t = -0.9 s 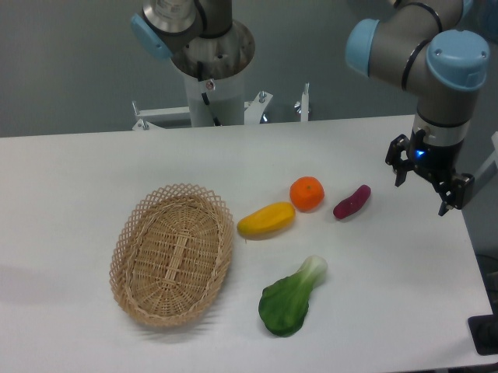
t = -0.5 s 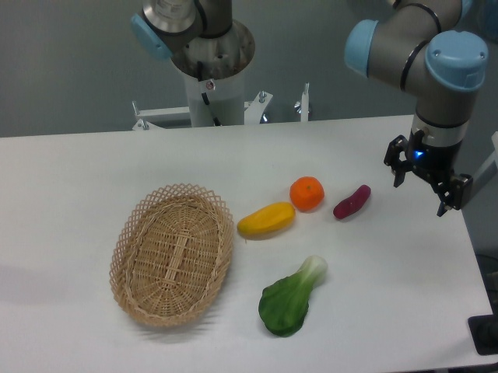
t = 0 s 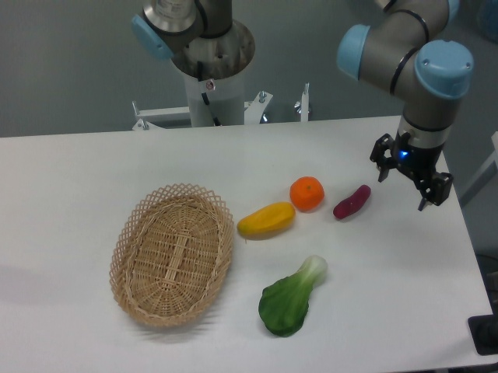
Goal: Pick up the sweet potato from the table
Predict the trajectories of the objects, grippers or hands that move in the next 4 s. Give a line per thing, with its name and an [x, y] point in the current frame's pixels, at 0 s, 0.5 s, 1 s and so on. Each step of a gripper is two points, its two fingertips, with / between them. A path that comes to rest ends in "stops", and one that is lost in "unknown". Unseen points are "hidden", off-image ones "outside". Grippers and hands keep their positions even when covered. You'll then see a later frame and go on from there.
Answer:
purple sweet potato: [352, 202] [352, 202] [352, 202] [353, 203] [354, 204] [355, 205] [367, 229] [353, 246] [340, 249]
gripper: [422, 206]/[385, 180] [392, 204]/[360, 180] [373, 204]/[343, 180] [365, 207]/[336, 183] [364, 210]/[342, 192] [360, 205]/[356, 202] [378, 230]/[372, 227] [359, 248]/[352, 245] [348, 252]/[340, 250]

